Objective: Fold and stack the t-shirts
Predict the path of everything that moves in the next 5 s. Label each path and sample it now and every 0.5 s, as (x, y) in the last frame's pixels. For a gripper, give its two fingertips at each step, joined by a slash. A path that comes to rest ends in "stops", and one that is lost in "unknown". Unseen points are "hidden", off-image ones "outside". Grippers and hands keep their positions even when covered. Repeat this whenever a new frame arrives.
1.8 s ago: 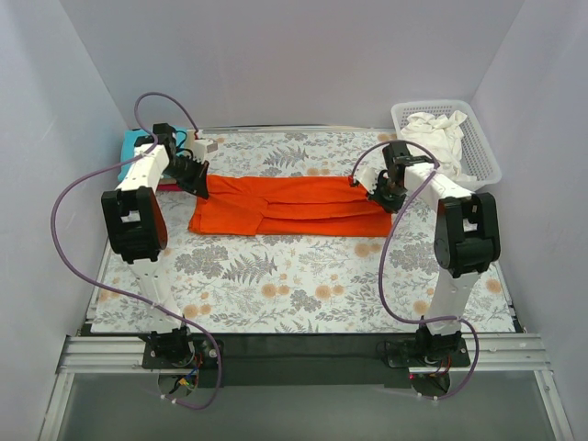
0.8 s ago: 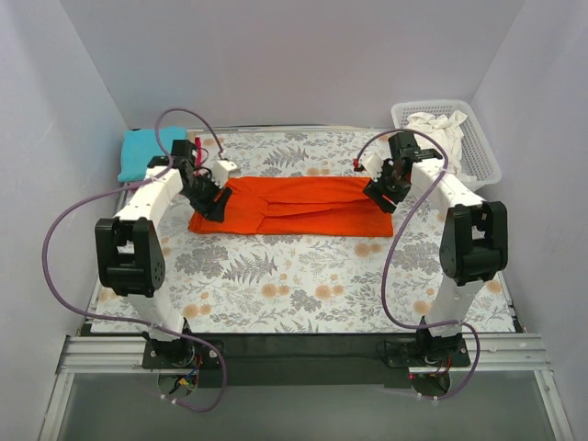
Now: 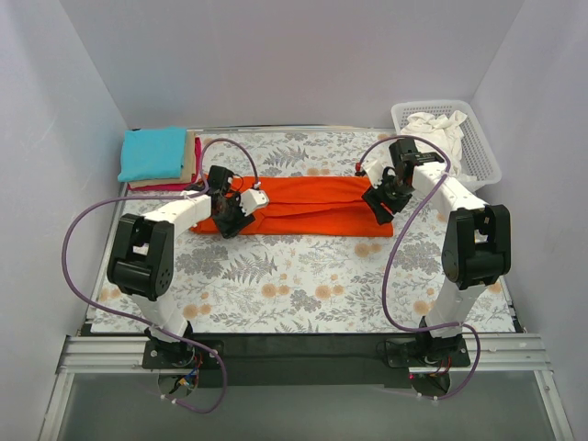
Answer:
orange t-shirt: (290, 206) (290, 206) (290, 206) (290, 206) (290, 206) (290, 206) (290, 206) (290, 206) (292, 212) (295, 219) (298, 227)
robot's left gripper: (231, 224)/(237, 235) (234, 217)/(235, 219) (243, 163)/(248, 169) (220, 173)/(229, 179) (241, 208)/(250, 217) (238, 190)/(240, 192) (221, 167)/(230, 173) (234, 181)/(236, 182) (247, 183)/(254, 185) (235, 183)/(245, 184) (232, 216)/(238, 216)
robot's right gripper: (380, 223)/(390, 210) (380, 224)/(390, 211) (380, 225)/(391, 211) (380, 224)/(390, 212) (380, 224)/(389, 213) (380, 224)/(389, 214) (380, 224)/(388, 214) (377, 225)/(380, 221) (375, 234)/(378, 230) (364, 260)/(365, 255) (369, 234)/(371, 231)

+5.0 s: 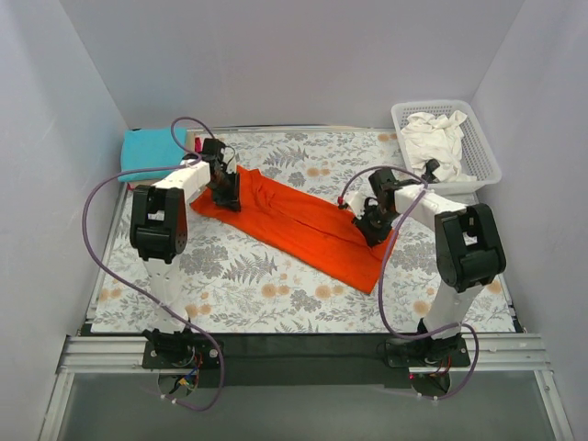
orange t-shirt: (298, 227) (295, 231) (292, 234) (290, 239) stops
robot's left gripper: (235, 210)/(241, 210) (264, 181)/(272, 183) (263, 188)/(272, 189) (290, 155)/(301, 158) (307, 173)/(317, 179) (305, 172)/(307, 173) (268, 167)/(270, 167) (264, 173)/(274, 175) (253, 174)/(263, 174) (244, 223)/(250, 231) (250, 298)/(249, 314)
robot's right gripper: (368, 248)/(370, 244) (339, 285)/(340, 281) (335, 283)/(336, 279) (328, 295)/(329, 289) (378, 257)/(388, 250) (378, 258)/(387, 252) (376, 260)/(384, 254) (375, 258)/(383, 252) (372, 256)/(377, 250) (354, 286)/(353, 275) (341, 327)/(335, 314)

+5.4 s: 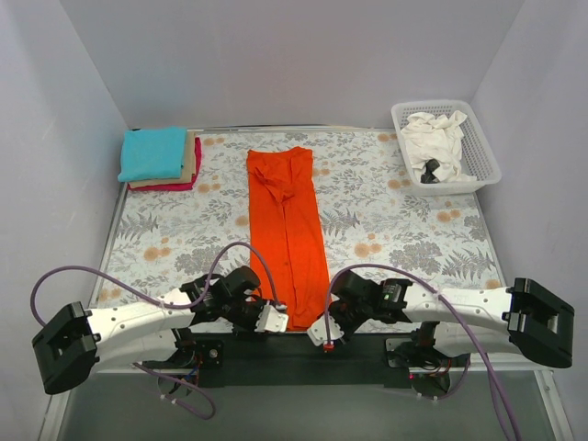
orange t-shirt: (288, 241) (288, 241) (286, 223) (286, 214) (285, 210) (285, 206) (285, 204) (285, 204) (283, 213) (280, 231) (282, 250)
robot's left gripper: (266, 323)/(262, 339) (266, 322)/(266, 325) (263, 283)/(264, 285) (260, 239)/(261, 242) (260, 211)/(261, 213) (256, 200)/(261, 210) (258, 220)/(263, 234) (261, 252)/(264, 267) (261, 256)/(262, 260) (258, 276)/(258, 279) (252, 272)/(251, 275)
robot's right gripper: (332, 329)/(325, 318) (327, 320)/(325, 318) (325, 290)/(324, 288) (318, 241)/(318, 239) (315, 212)/(315, 210) (314, 207)/(314, 193) (318, 225)/(317, 211) (319, 262)/(315, 248) (317, 257)/(316, 255) (314, 268)/(313, 266) (307, 263)/(306, 260)

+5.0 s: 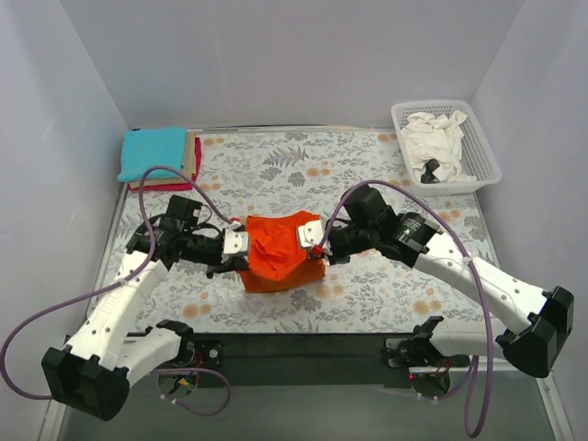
orange t-shirt: (282, 252) (280, 248) (282, 240) (284, 233) (287, 227) (287, 227) (290, 220) (298, 213) stops
robot's left gripper: (250, 266)/(249, 269) (249, 219)/(249, 221) (256, 199)/(257, 201) (263, 195)/(265, 198) (245, 177)/(252, 178) (265, 193)/(268, 190) (266, 199)/(269, 195) (217, 169)/(223, 164) (202, 202)/(212, 194) (203, 209)/(213, 202) (203, 211)/(213, 203)
robot's right gripper: (307, 257)/(307, 255) (312, 222)/(312, 220) (317, 212)/(317, 210) (320, 207)/(321, 205) (325, 186)/(331, 173) (307, 197)/(310, 194) (319, 200)/(321, 199) (306, 166)/(314, 159) (261, 191)/(273, 179) (263, 196)/(275, 184) (261, 201)/(272, 190)

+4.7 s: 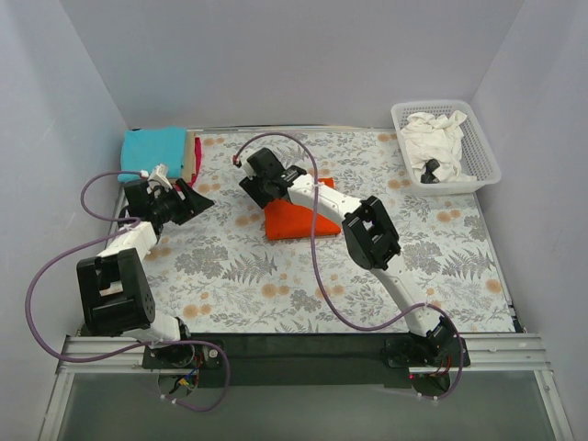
orange t-shirt: (300, 210) (300, 210) (301, 209) (300, 209) (300, 208) (297, 203) (279, 186) (246, 164) (225, 153) (209, 145) (198, 141)
robot's left gripper: (203, 209)/(213, 202) (203, 214)/(214, 205) (236, 224)/(245, 216) (265, 213)/(273, 203) (277, 207)/(285, 198) (283, 200)/(284, 198) (254, 181)/(257, 179) (223, 153)/(227, 153) (203, 141)/(207, 141) (189, 120)/(193, 121) (173, 116)/(177, 117)
robot's right gripper: (261, 199)/(273, 187) (264, 201)/(272, 194) (269, 196)/(271, 195) (267, 193)/(269, 192) (270, 189)/(272, 189) (272, 186)/(274, 186) (288, 159)/(316, 155) (318, 148)/(347, 142) (317, 154)/(346, 146) (318, 160)/(347, 152) (318, 159)/(347, 151)

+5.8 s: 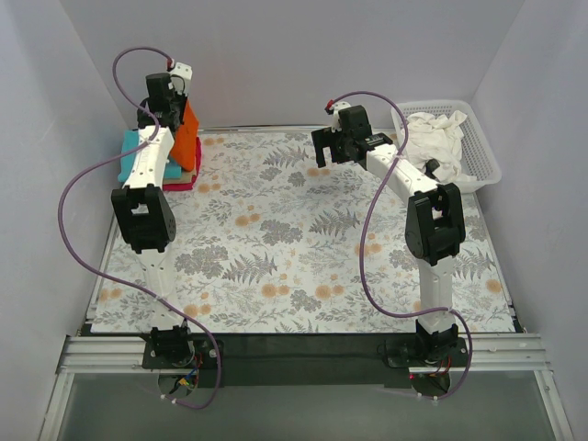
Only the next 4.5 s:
orange t-shirt: (181, 136) (173, 140) (165, 144) (162, 145) (158, 146) (154, 147) (154, 147) (154, 147) (153, 147) (149, 144)
robot's left gripper: (169, 110)/(173, 111) (154, 113)/(158, 114) (137, 131)/(142, 132) (121, 132)/(135, 133) (115, 136)/(131, 133) (130, 180)/(142, 174) (109, 149)/(120, 144) (121, 170)/(134, 164) (123, 172)/(128, 170) (110, 159)/(113, 159)
robot's right gripper: (319, 160)/(347, 152) (317, 160)/(346, 152) (315, 168)/(343, 158) (315, 166)/(343, 156) (317, 176)/(345, 166) (317, 173)/(345, 163) (318, 177)/(346, 167) stops

